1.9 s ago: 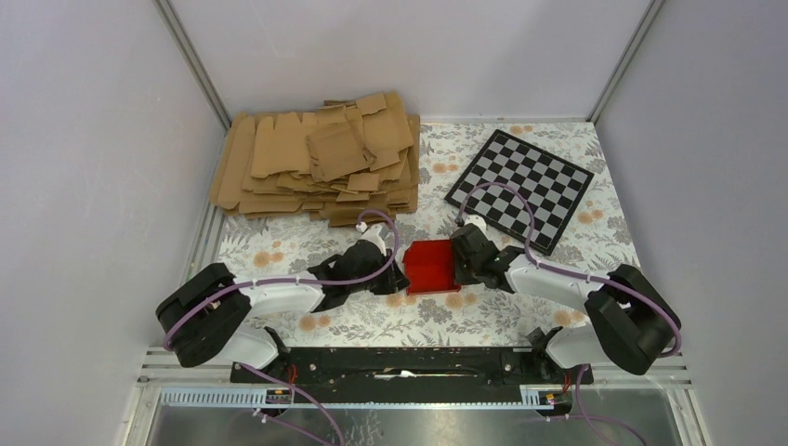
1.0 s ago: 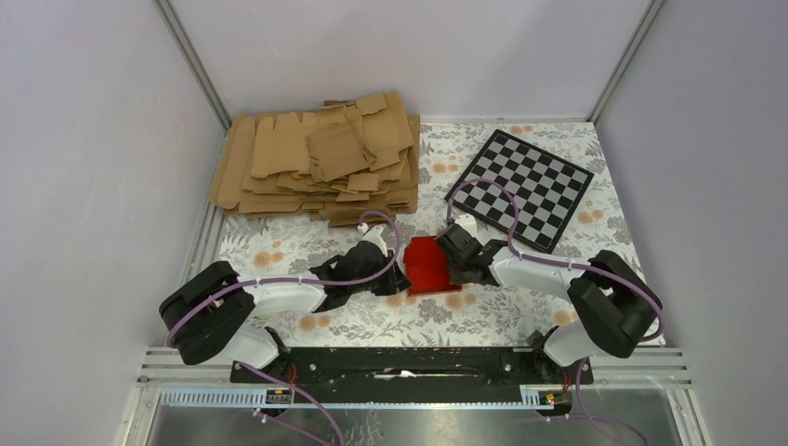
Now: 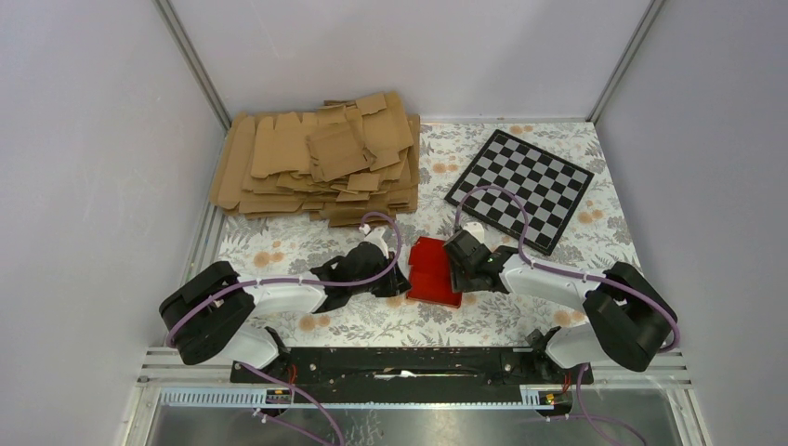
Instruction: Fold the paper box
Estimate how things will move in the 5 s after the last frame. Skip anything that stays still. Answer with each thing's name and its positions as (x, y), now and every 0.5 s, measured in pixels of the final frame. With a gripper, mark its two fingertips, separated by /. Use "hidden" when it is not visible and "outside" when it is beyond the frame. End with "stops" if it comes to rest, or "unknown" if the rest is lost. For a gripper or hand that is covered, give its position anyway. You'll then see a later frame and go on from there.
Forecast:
robot's left gripper: (409, 286)/(411, 286) (408, 287)/(410, 287) (398, 287)/(410, 287) (385, 255)/(409, 258) (400, 252)/(412, 254) (405, 256)/(415, 258) (411, 252)/(421, 255) (405, 251)/(420, 257) (413, 242)/(427, 251) (418, 250)/(419, 250) (409, 239)/(409, 239)
robot's right gripper: (457, 284)/(472, 282) (456, 284)/(468, 282) (440, 267)/(472, 264) (446, 267)/(477, 262) (453, 269)/(472, 266) (449, 268)/(479, 263) (457, 262)/(475, 260) (461, 264)/(469, 263) (460, 267)/(466, 266) (461, 269)/(463, 269) (453, 254)/(454, 254)

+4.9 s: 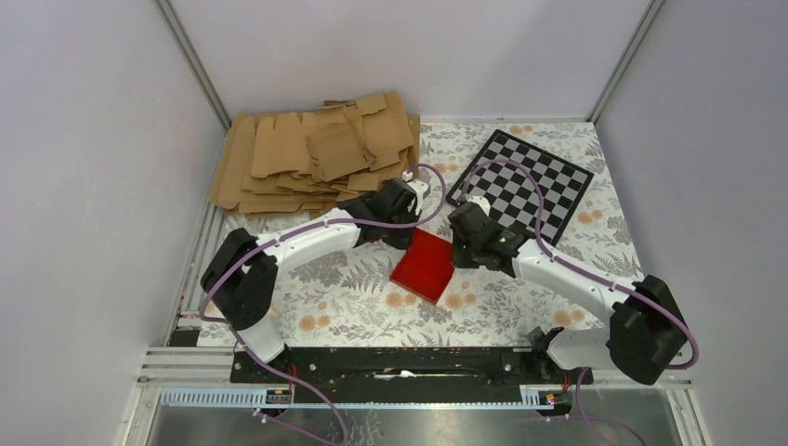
red paper box: (425, 265) (419, 235) (419, 235) (421, 236) (425, 239) (427, 245) (429, 252) (427, 257) (420, 261) stops
robot's left gripper: (411, 243)/(411, 243) (396, 222)/(396, 222) (395, 226)/(395, 226) (398, 231)/(398, 231) (402, 233)/(402, 233) (405, 236)/(405, 236) (410, 239)/(410, 239) (411, 240)/(411, 240) (399, 241)/(410, 245) (376, 244)/(385, 246) (377, 283)/(377, 283)
robot's right gripper: (454, 259)/(455, 259) (443, 218)/(444, 218) (440, 220)/(441, 220) (442, 225)/(443, 225) (426, 228)/(459, 227) (426, 241)/(454, 228) (430, 247)/(445, 238) (435, 246)/(435, 246) stops

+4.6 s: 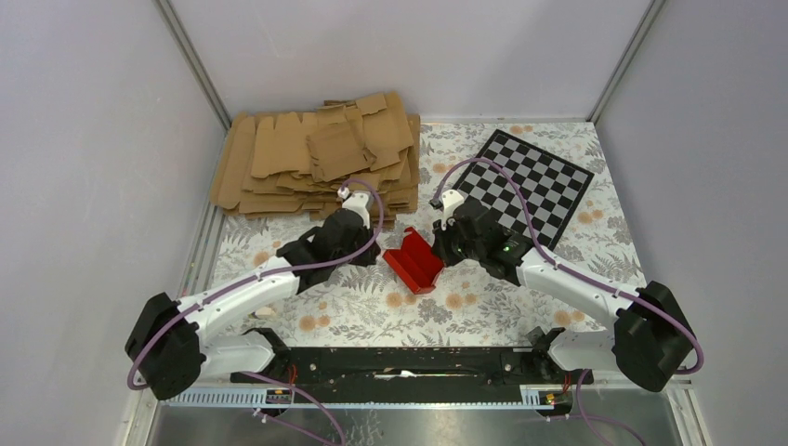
robot's left gripper: (378, 249)/(379, 249) (381, 284)/(381, 284) (402, 271)/(402, 271) (407, 268)/(407, 268) (410, 266)/(410, 266) (420, 265)/(420, 265) (413, 263)/(414, 263) (376, 245)/(397, 248) (386, 247)/(403, 252) (384, 252)/(399, 256) (377, 251)/(393, 258)
robot's right gripper: (432, 250)/(432, 250) (432, 251)/(432, 251) (427, 256)/(427, 256) (414, 260)/(420, 257) (407, 274)/(430, 264) (418, 281)/(436, 272) (429, 276)/(437, 272) (426, 275)/(432, 270) (417, 279)/(425, 271) (416, 279)/(427, 269) (415, 277)/(429, 264)

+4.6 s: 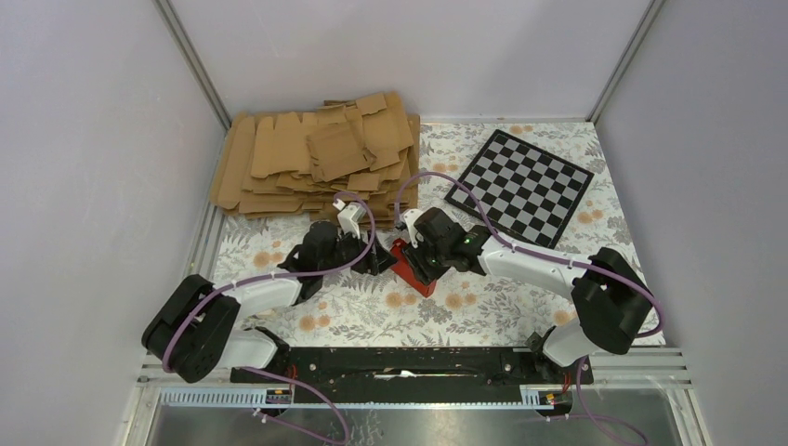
robot's left gripper: (382, 253)/(397, 258) (377, 249)/(393, 256) (377, 248)/(394, 256) (377, 248)/(393, 256) (377, 249)/(394, 256) (377, 249)/(392, 256) (385, 236)/(393, 240) (391, 238)/(400, 243) (366, 229)/(394, 236) (381, 234)/(396, 242) (392, 241)/(400, 246)

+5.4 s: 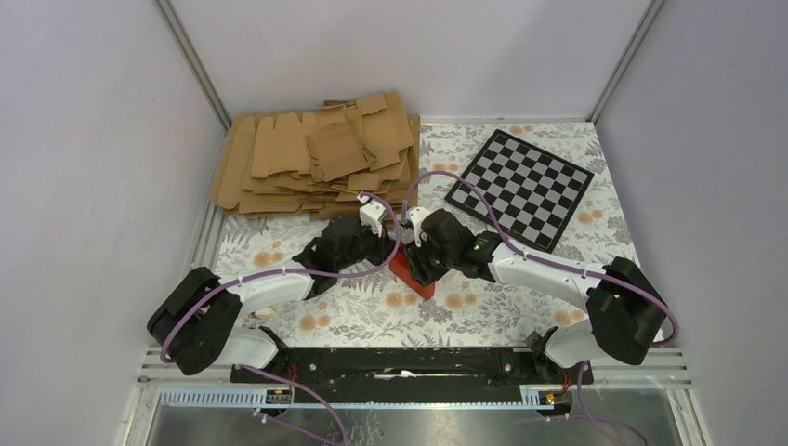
red paper box: (412, 272) (412, 273) (412, 273) (414, 271) (415, 268) (418, 270) (421, 272) (421, 275) (424, 275) (429, 273) (432, 271)
robot's left gripper: (398, 243)/(398, 243) (399, 243)/(399, 243) (397, 243)/(397, 243) (397, 243)/(397, 243) (396, 242)/(396, 242) (398, 245)/(398, 245) (401, 251)/(401, 251) (401, 254)/(401, 254) (399, 260)/(399, 260) (400, 258)/(402, 259) (369, 239)/(389, 244)
robot's right gripper: (412, 277)/(424, 266) (411, 273)/(420, 266) (413, 271)/(419, 266) (414, 271)/(421, 266) (420, 271)/(429, 263) (422, 271)/(433, 261) (429, 268)/(441, 259) (429, 272)/(440, 262) (423, 280)/(437, 266) (428, 277)/(436, 269) (431, 274)/(437, 268)

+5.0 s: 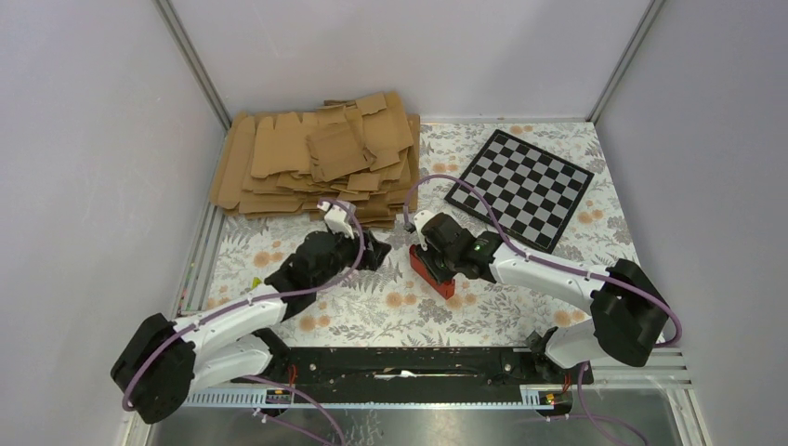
robot's left gripper: (369, 240)/(389, 246) (394, 233)/(414, 233) (403, 240)/(411, 239) (398, 254)/(401, 254) (401, 242)/(408, 243) (409, 242)/(413, 243) (412, 245)/(413, 245) (413, 244)/(413, 244) (408, 245)/(408, 245) (408, 247)/(408, 247) (414, 250)/(414, 250)
robot's right gripper: (431, 274)/(437, 268) (430, 274)/(437, 268) (429, 274)/(436, 268) (429, 275)/(436, 269) (428, 276)/(437, 268) (429, 275)/(436, 269) (429, 275)/(436, 269) (427, 277)/(438, 268) (428, 275)/(438, 266) (425, 278)/(452, 261) (438, 280)/(467, 277)

